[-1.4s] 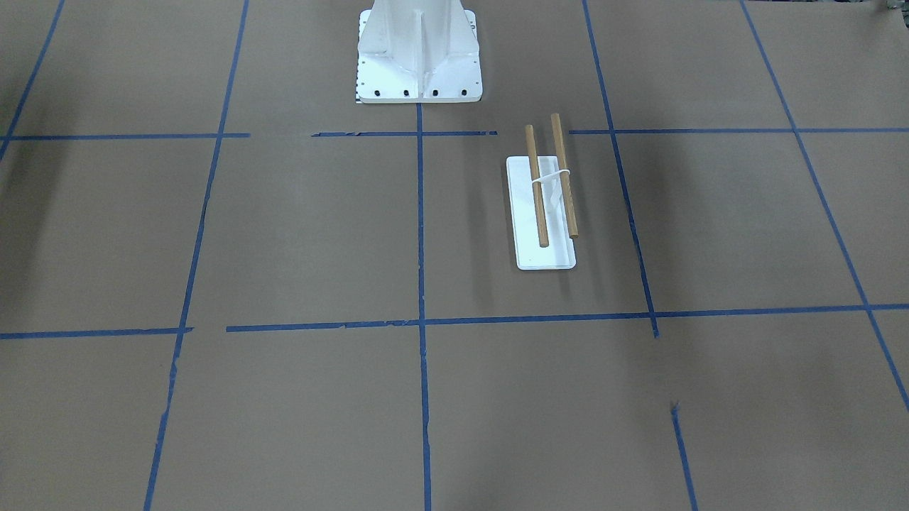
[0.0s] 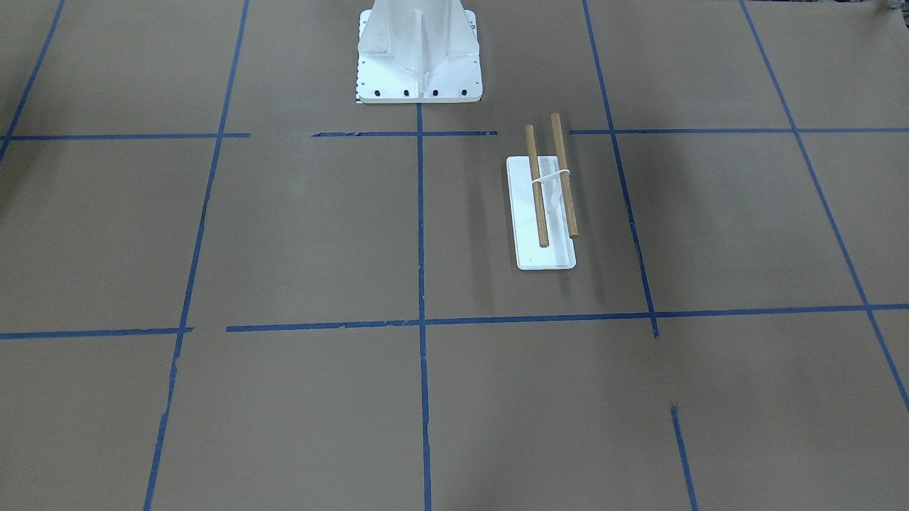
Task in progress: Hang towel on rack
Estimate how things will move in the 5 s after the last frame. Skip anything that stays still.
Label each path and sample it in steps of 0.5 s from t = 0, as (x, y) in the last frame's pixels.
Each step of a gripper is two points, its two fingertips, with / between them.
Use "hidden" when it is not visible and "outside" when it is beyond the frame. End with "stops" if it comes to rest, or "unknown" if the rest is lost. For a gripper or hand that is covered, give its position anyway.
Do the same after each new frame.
purple towel: hidden hidden hidden hidden hidden hidden hidden (286, 264) (320, 248) (382, 218) (424, 198)
robot's left gripper: outside outside outside outside outside outside outside (846, 278)/(801, 270) (672, 242)/(649, 240) (525, 198)/(497, 196) (487, 185)/(457, 182)
robot's right gripper: outside outside outside outside outside outside outside (202, 274)/(198, 275) (343, 217)/(339, 218) (410, 182)/(406, 185) (419, 176)/(415, 178)

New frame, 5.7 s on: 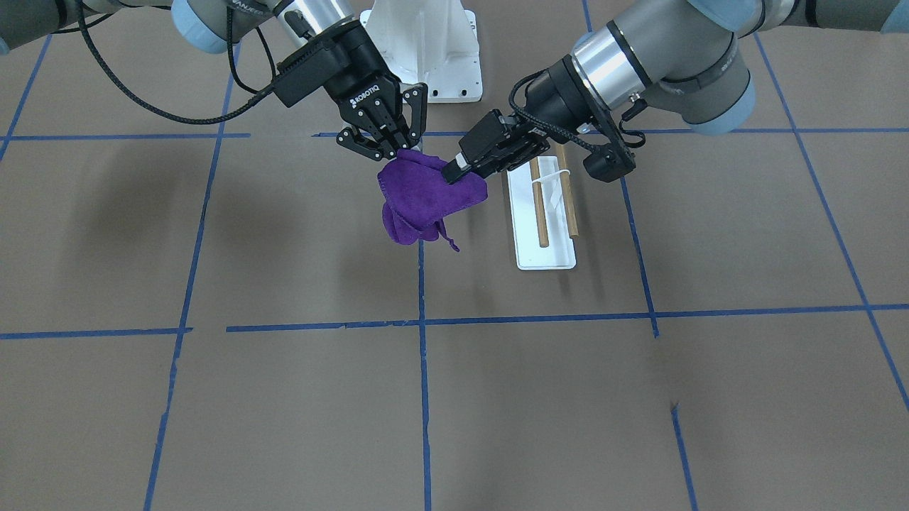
purple towel: (426, 196) (431, 202) (435, 207) (436, 205) (434, 196) (432, 187) (449, 178) (489, 171) (528, 163) (570, 171) (573, 182)
robot's left gripper: (465, 181)/(444, 178) (454, 179)/(449, 178) (451, 173)/(450, 173) (451, 171)/(450, 171) (445, 137)/(444, 137) (450, 119)/(448, 118) (430, 122)/(428, 121) (473, 106)/(471, 105) (551, 117)/(549, 117) (642, 138)/(641, 139) (660, 150)/(642, 155)
robot's right gripper: (422, 172)/(418, 175) (425, 164)/(421, 166) (427, 160)/(422, 163) (442, 131)/(395, 161) (392, 129)/(339, 159) (278, 146)/(223, 168) (133, 180)/(73, 198) outside outside outside outside

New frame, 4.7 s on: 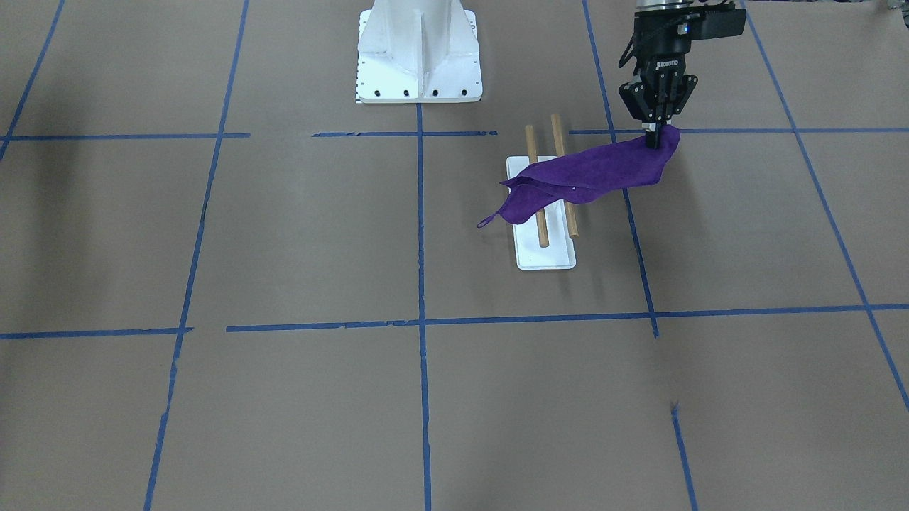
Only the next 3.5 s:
purple towel: (585, 175) (565, 186) (547, 197) stops
robot's left gripper: (652, 146)/(650, 147) (664, 147)/(633, 154) (707, 151)/(652, 157) (800, 181)/(736, 180) outside/(855, 195) outside outside outside

